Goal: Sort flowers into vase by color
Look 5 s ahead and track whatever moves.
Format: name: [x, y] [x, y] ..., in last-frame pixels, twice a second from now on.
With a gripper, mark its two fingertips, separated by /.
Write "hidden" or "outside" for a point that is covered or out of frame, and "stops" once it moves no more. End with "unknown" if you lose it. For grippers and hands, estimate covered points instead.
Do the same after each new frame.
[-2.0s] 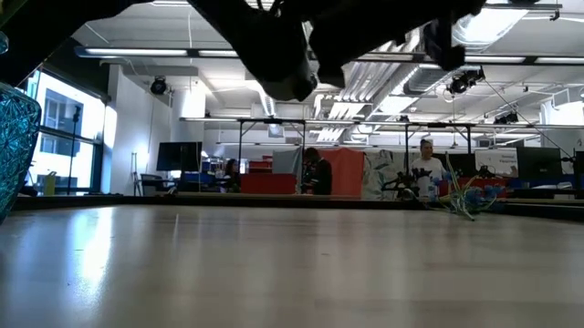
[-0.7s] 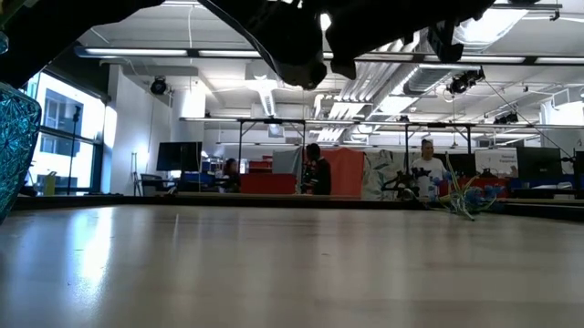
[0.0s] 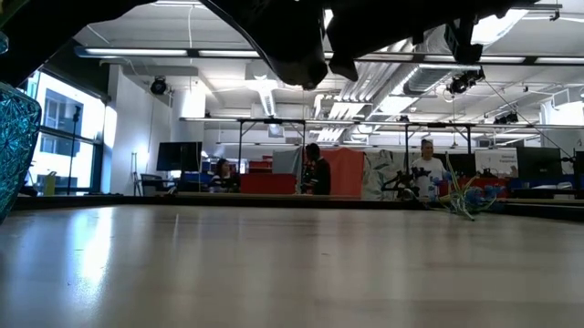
robot's left gripper: outside outside outside outside outside [577, 22]/outside [497, 28]/outside [472, 33]/outside [496, 0]/outside outside outside

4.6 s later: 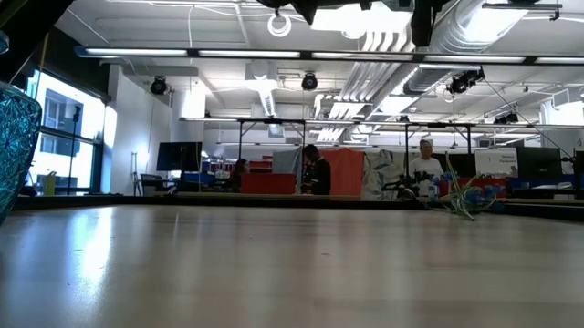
blue flower sprig with green stem: [468, 194] [468, 194] [468, 194] [468, 194] [468, 194] [468, 194] [468, 194] [450, 176] [404, 110] [424, 51] hidden
robot's left gripper: outside outside outside [359, 40]/[362, 22] [317, 23]/outside [293, 19]/outside [293, 28]/outside [292, 35]/[295, 7] [293, 27]/outside [295, 12]/outside [348, 2]/outside
robot's right gripper: outside outside outside outside [430, 78]/[431, 78] [456, 151]/[479, 154] [455, 205]/[479, 206] [458, 214]/[465, 214] [401, 109]/[401, 109] [438, 64]/[438, 64] [498, 9]/[498, 10]

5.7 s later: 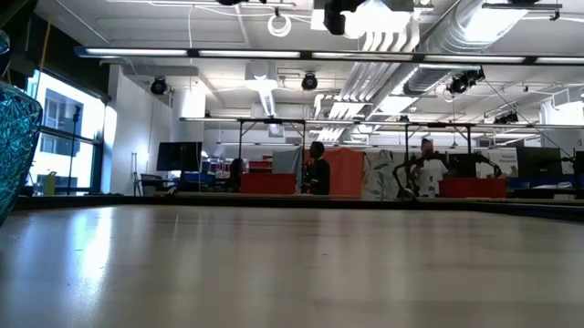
robot's left gripper: outside outside outside outside outside outside outside [452, 30]/outside [442, 41]/[462, 10] [439, 46]/[456, 17] [445, 49]/[462, 21]

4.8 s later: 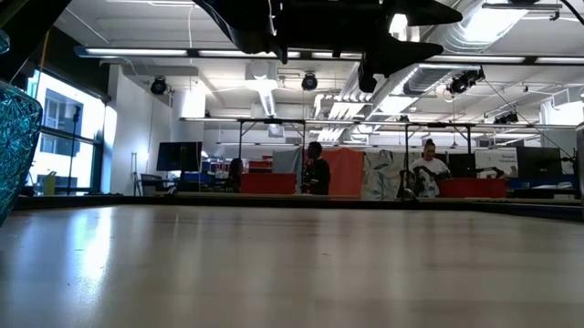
blue flower sprig with green stem: hidden hidden hidden hidden [573, 24] [571, 27] [571, 27] [564, 36] stops
clear ribbed glass vase: [581, 169] [581, 169] [581, 169] [579, 170] [574, 171] [570, 166] [571, 166] [562, 160] stops
robot's left gripper: [445, 46]/[461, 18] [444, 49]/[461, 21] [450, 52]/[468, 24] [463, 82]/[491, 61] [496, 116]/[529, 97] [507, 148]/[540, 133] [545, 110]/[564, 97] [556, 103]/[557, 102] [550, 106]/[550, 106] [551, 94]/[552, 94] [545, 98]/[545, 98]

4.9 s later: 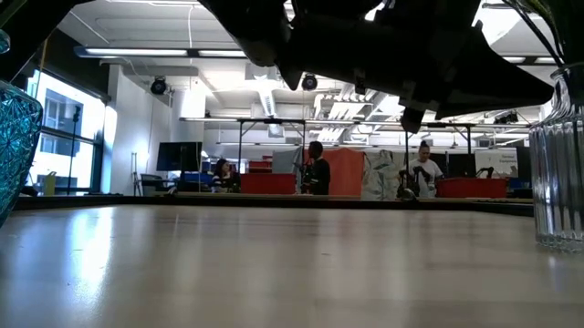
clear ribbed glass vase: [561, 160] [563, 160] [568, 165] [572, 170] [577, 175] [582, 150] [573, 154] [565, 159] stops
robot's left gripper: [548, 96]/[548, 96] [538, 101]/[538, 101] [538, 101]/[538, 101] [532, 102]/[533, 101] [507, 84]/[507, 84] [503, 87]/[503, 87] [498, 89]/[498, 89] [497, 89]/[497, 89] [475, 54]/[475, 54] outside outside

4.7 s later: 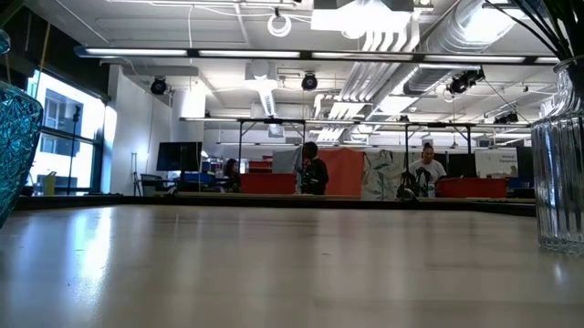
robot's left gripper: outside outside [224, 18]/[224, 18] [192, 60]/[192, 60] [191, 70]/[191, 70] [191, 73]/[191, 73] stops
robot's right gripper: outside outside outside outside outside [475, 11]/[475, 11] [488, 7]/[488, 7] [490, 11]/[490, 11] [471, 51]/[471, 51] [471, 87]/[471, 87] [473, 73]/[473, 73]

